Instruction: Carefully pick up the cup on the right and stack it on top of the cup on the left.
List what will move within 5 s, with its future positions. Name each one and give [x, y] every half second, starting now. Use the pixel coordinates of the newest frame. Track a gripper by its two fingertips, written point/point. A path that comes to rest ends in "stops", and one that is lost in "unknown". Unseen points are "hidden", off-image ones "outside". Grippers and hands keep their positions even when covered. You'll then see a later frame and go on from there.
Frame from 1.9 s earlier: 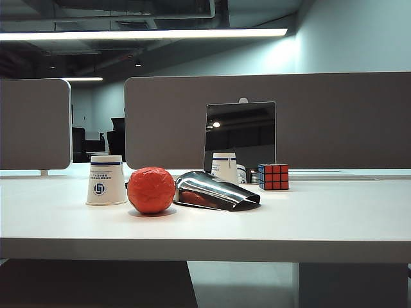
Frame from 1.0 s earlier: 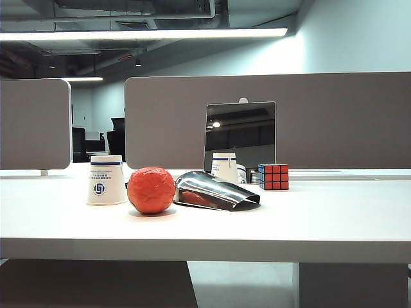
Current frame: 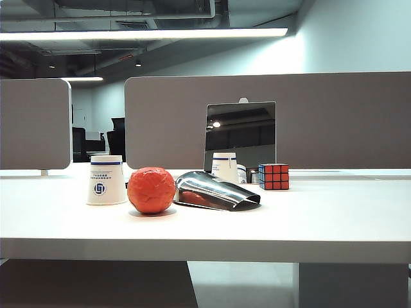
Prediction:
robot's right gripper: outside [357, 13]/[371, 19] [307, 53]/[329, 62] [259, 66]/[283, 71] [226, 133]/[251, 135] [226, 125]/[256, 124] [217, 123]/[245, 121] [218, 127]/[246, 123] [211, 142]/[239, 139] [211, 152]/[238, 149] [212, 142]/[239, 141]

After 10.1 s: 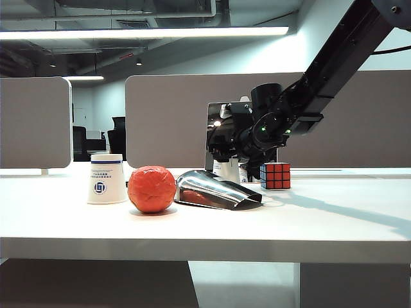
white paper cup with blue stripe: [226, 171] [216, 162] [204, 150] [191, 136] [177, 120] [156, 112] [136, 107] [118, 108] [116, 121] [111, 133] [107, 145]
robot's right gripper: [215, 156]/[233, 155] [212, 151]/[229, 150] [200, 139]/[216, 139] [186, 121]/[203, 122] [168, 101]/[184, 104] [150, 89]/[165, 94] [129, 87]/[145, 93] [110, 86]/[127, 93] [106, 103]/[123, 110] [105, 107]/[123, 113] [101, 112]/[124, 114]

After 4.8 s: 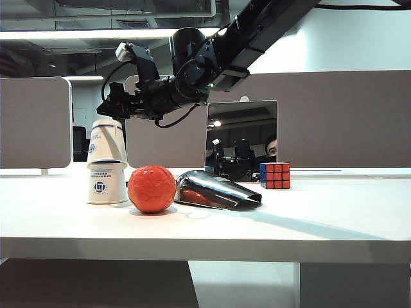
white paper cup with blue stripe: [107, 144] [107, 147] [107, 153] [107, 164] [107, 173] stops
robot's right gripper: [99, 110]/[121, 112] [101, 119]/[124, 122] [92, 125]/[115, 129] [86, 126]/[110, 129] [111, 96]/[134, 99] [185, 42]/[205, 49] [223, 21]/[242, 27] outside outside outside outside

